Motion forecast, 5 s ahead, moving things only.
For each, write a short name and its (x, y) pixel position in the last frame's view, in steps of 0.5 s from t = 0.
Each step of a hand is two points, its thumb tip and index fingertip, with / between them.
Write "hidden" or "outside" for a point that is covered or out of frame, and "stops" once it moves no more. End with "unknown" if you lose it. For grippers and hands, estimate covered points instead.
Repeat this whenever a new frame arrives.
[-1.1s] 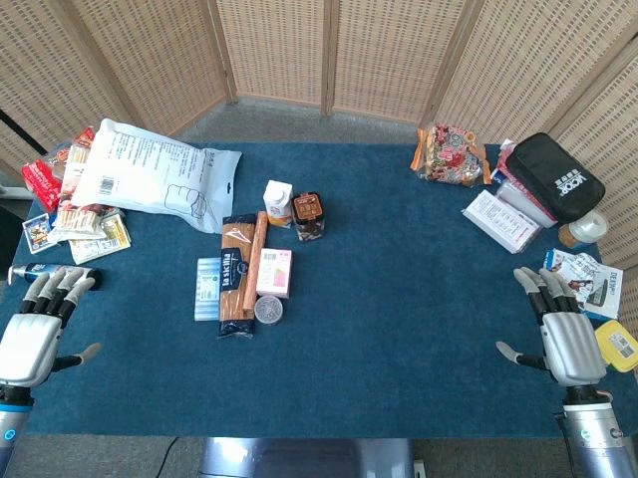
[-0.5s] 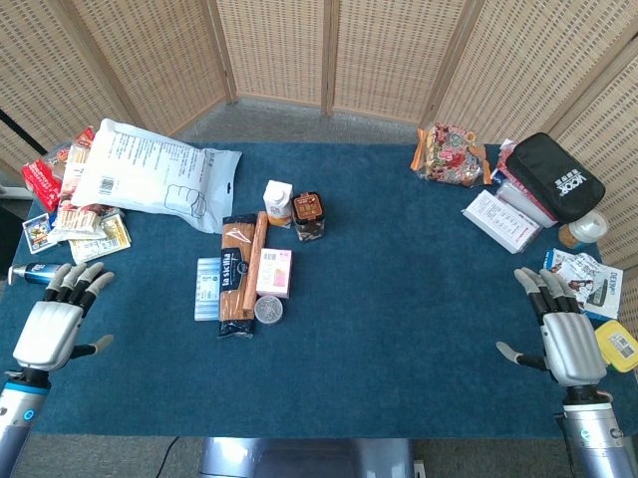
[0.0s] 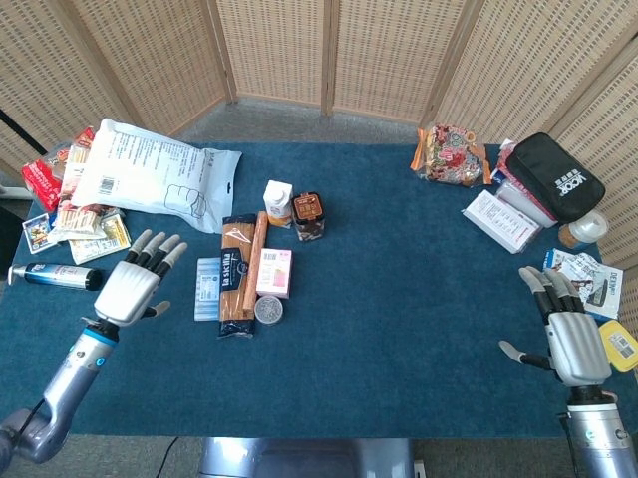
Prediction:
spaghetti packet: (237, 276) (237, 276) (238, 276) (250, 274) (267, 269) stops
wooden rolling pin: (255, 261) (255, 261) (256, 261) (266, 259) (281, 252) stops
pink box: (274, 273) (274, 273) (275, 273) (289, 270) (314, 261) stops
small round clear container: (268, 310) (268, 310) (269, 310) (290, 307) (323, 298) stops
left robot hand: (168, 304)/(185, 245) (213, 294)/(235, 238) (228, 287)/(252, 235) (248, 283)/(276, 233) (261, 281)/(295, 231) (210, 305)/(258, 267) (175, 318)/(227, 287) (162, 312)/(215, 289) (178, 303)/(226, 287) (192, 298)/(238, 286) (196, 299)/(234, 293)

